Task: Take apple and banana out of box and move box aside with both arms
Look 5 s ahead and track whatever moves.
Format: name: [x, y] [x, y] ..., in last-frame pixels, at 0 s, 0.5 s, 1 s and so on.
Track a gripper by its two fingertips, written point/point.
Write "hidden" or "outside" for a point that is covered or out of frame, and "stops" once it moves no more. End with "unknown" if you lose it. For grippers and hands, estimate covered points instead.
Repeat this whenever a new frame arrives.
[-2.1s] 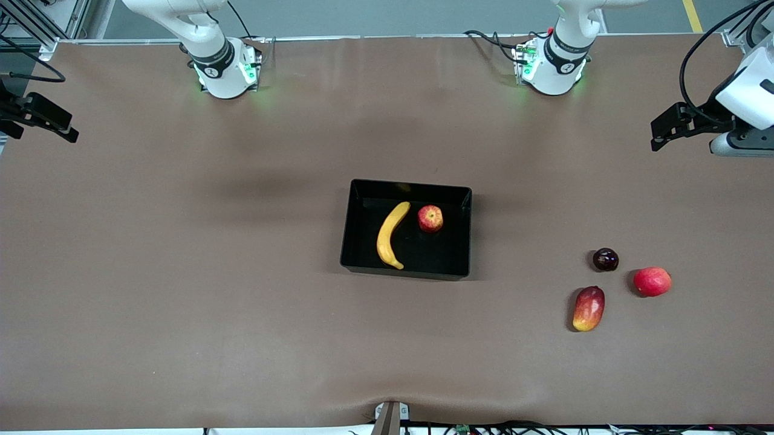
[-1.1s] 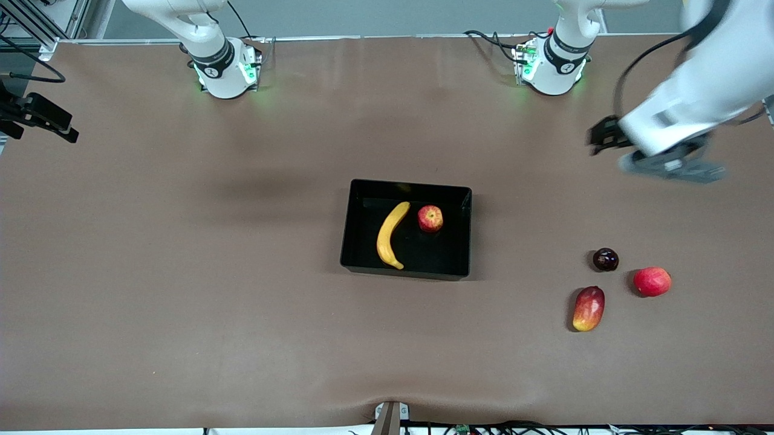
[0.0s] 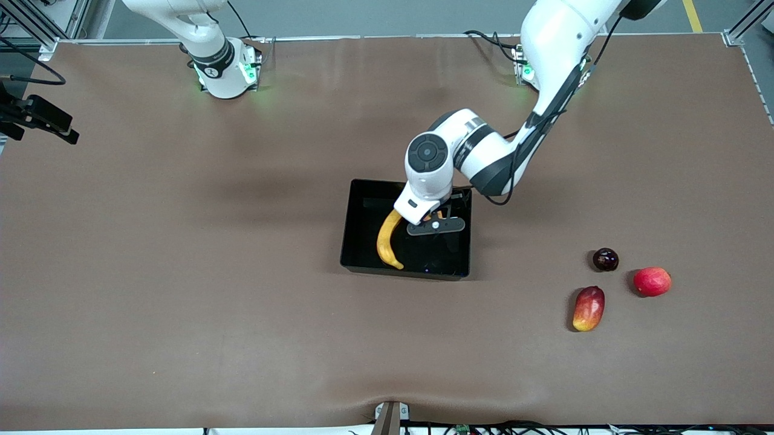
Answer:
red-yellow apple: [431, 219] [431, 219] [435, 222] [442, 227] [505, 251] [587, 281] [609, 296] [623, 309] [629, 315] stops
robot's left gripper: [417, 213]/[450, 209] [415, 218]/[446, 215] [418, 221]/[440, 219] [428, 232]/[453, 233] [495, 252]/[524, 255] [581, 276]/[610, 281] [612, 298]/[639, 307] [624, 310]/[650, 320] [616, 309]/[647, 321] [615, 320]/[655, 333] [548, 297]/[587, 306]

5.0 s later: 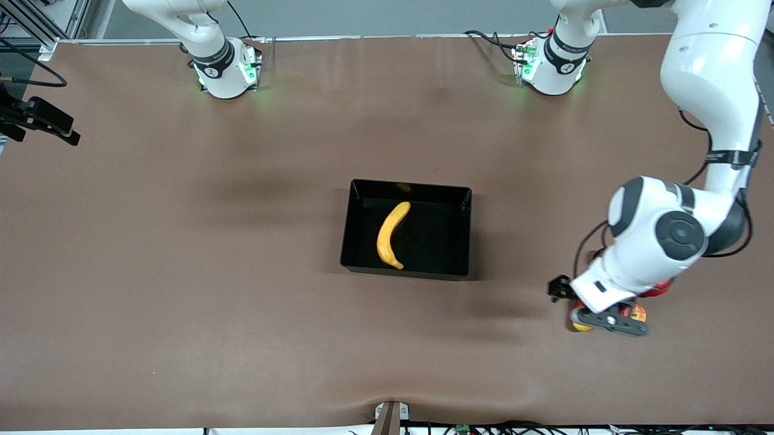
yellow banana: [389, 234] [389, 234] [389, 234] [389, 234] [389, 234] [389, 234] [390, 234] [395, 239] [436, 252] [507, 271] [538, 274]
robot's left gripper: [554, 300]/[593, 309] [463, 268]/[500, 270] [399, 232]/[433, 236] [382, 231]/[414, 236] [370, 225]/[401, 230] [375, 226]/[397, 230] [377, 229]/[389, 231] [377, 229]/[390, 231] [421, 241]/[435, 244] [502, 254]/[515, 260] [540, 261]/[552, 268]
robot's right gripper: [25, 137]/[76, 141] [25, 137]/[76, 141] [25, 137]/[75, 141] [25, 137]/[76, 141] [28, 139]/[79, 142] [33, 143]/[83, 146] [34, 143]/[84, 147] [44, 152]/[93, 155] [76, 165]/[123, 166] [173, 189]/[215, 190] [273, 204]/[311, 208]

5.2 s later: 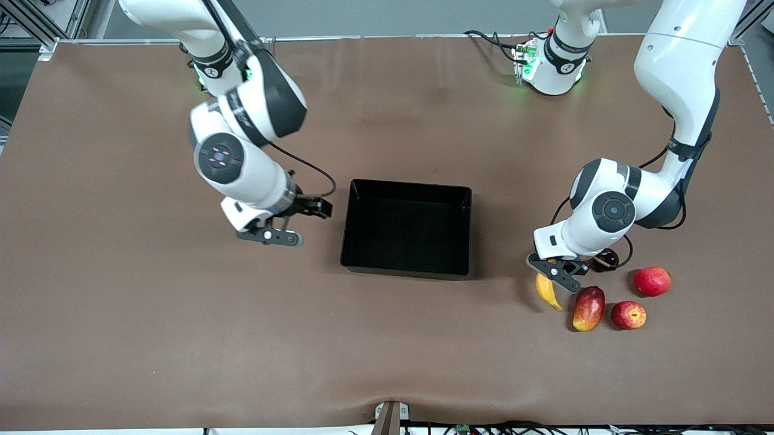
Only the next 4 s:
black box: [406, 230] [406, 230] [410, 230] [412, 232] [381, 234] [301, 237] [214, 233] [176, 226] [175, 227]
robot's left gripper: [543, 260]/[555, 268] [542, 264]/[552, 271] [545, 264]/[560, 275] [540, 269]/[573, 285] [554, 262]/[594, 272] [575, 245]/[621, 254] [614, 212]/[666, 218] [637, 154]/[693, 156] [642, 139]/[696, 141]
robot's right gripper: [286, 210]/[322, 214] [326, 218]/[360, 223] [345, 221]/[374, 223] [355, 226]/[358, 226] [322, 225]/[324, 225] [240, 226]/[242, 226] [142, 229]/[144, 229] [109, 227]/[111, 227] [120, 228]/[122, 228]

